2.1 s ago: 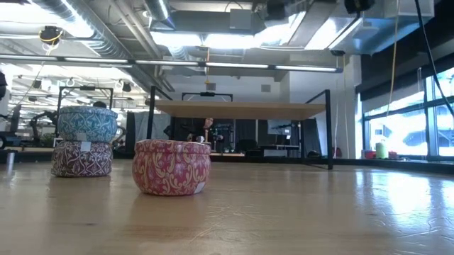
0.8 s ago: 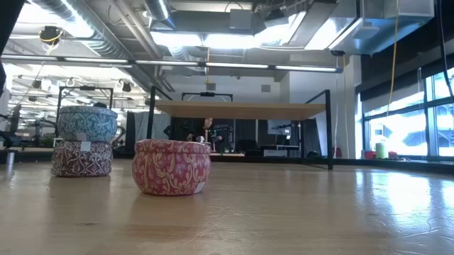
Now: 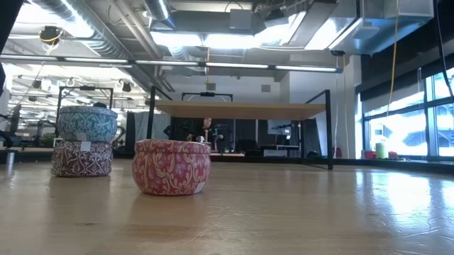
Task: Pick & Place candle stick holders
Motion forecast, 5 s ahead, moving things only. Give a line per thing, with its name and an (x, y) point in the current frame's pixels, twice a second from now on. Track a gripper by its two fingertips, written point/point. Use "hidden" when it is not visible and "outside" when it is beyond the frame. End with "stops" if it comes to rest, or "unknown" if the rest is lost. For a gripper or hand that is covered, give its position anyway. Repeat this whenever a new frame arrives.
black candlestick holder: hidden hidden hidden hidden (285, 1) (270, 7) (264, 24) (264, 29) (268, 35) (285, 43) (288, 55)
robot's left gripper: outside outside outside outside outside (276, 0)/outside (269, 19)/(269, 18) (265, 25)/(266, 24) (274, 38)/(274, 37) (295, 40)/(295, 39) (295, 60)/(295, 59)

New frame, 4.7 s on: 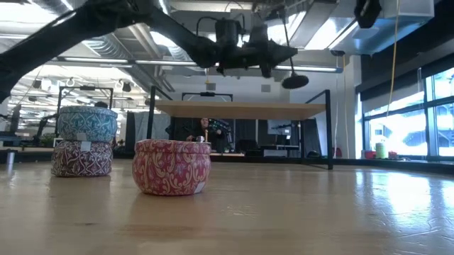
black candlestick holder: (289, 48) (288, 59) (287, 62) (288, 66) (290, 67) (287, 68) stops
robot's left gripper: (296, 50)/(296, 50) (297, 62)/(297, 62) (294, 67)/(294, 67) (294, 72)/(294, 71) (297, 74)/(297, 73) (297, 75)/(298, 73) (295, 81)/(296, 78) (286, 77)/(287, 73) (271, 90)/(272, 86) (258, 77)/(258, 73) (249, 56)/(248, 50)

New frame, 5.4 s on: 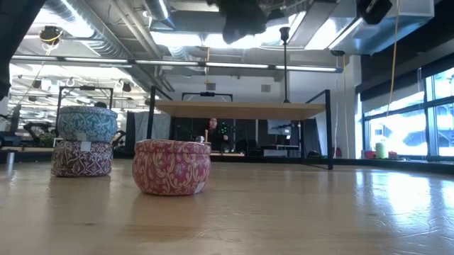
robot's left gripper: (264, 28)/(265, 21) (275, 3)/outside outside (224, 20)/(230, 15) (179, 43)/(183, 39) (129, 40)/(132, 35) (121, 26)/(122, 22) (81, 57)/(76, 49) (85, 80)/(67, 72) (88, 87)/(61, 70) (96, 94)/(70, 79)
robot's right gripper: outside outside outside outside outside outside outside (323, 12)/(323, 14) (315, 30)/(316, 32) (312, 38)/(312, 40) (313, 37)/(313, 39)

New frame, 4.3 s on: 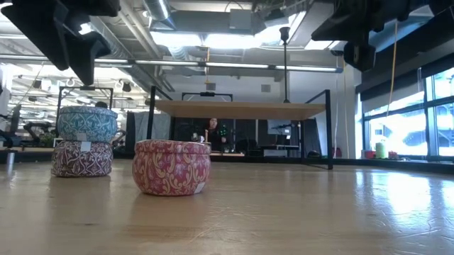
robot's left gripper: (88, 84)/(64, 70) (91, 93)/(64, 76) (99, 92)/(74, 76) (105, 101)/(79, 89) (101, 106)/(73, 92) (103, 108)/(72, 92) (103, 110)/(72, 95) (101, 133)/(68, 128) (108, 132)/(75, 126) (108, 133)/(77, 126) (102, 143)/(73, 138)

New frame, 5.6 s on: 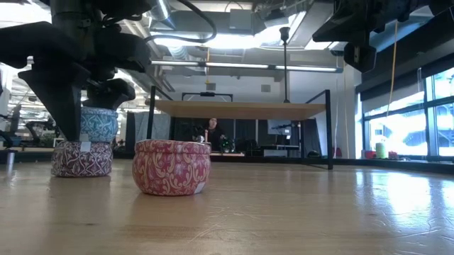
teal patterned candle tin: (89, 125) (110, 108) (162, 67) (200, 56) (222, 72) (245, 88) (242, 92) (240, 95) (239, 97) stops
robot's left gripper: (103, 142)/(74, 138) (125, 120)/(101, 116) (170, 88)/(162, 81) (212, 62)/(218, 50) (250, 77)/(259, 67) (246, 98)/(254, 92) (242, 102)/(250, 97) (241, 107)/(248, 103) (237, 108)/(244, 105) (237, 108)/(243, 106) (234, 108)/(241, 107)
robot's right gripper: (313, 39)/(313, 41) (312, 41)/(312, 43) (311, 42)/(311, 44) (314, 36)/(314, 38) outside/(325, 1) (350, 14)/(350, 16) (350, 19)/(349, 21) stops

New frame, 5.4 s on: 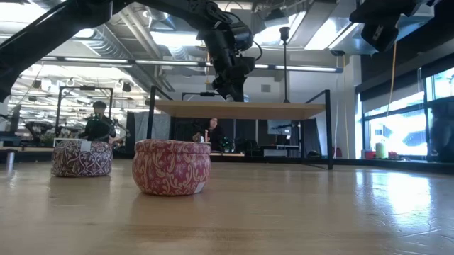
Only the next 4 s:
robot's left gripper: (234, 108)/(240, 107) (232, 109)/(238, 107) (232, 109)/(238, 107) (230, 107)/(236, 106) (217, 103)/(223, 103) (204, 101)/(212, 106) (209, 90)/(223, 89) (239, 46)/(245, 24) (244, 15)/outside
robot's right gripper: (351, 18)/(351, 20) (351, 18)/(351, 20) (352, 18)/(351, 20) (352, 18)/(351, 20) (352, 18)/(351, 20) (350, 20)/(349, 22) (348, 25)/(347, 26) (347, 21)/(347, 22) (342, 1)/(342, 3)

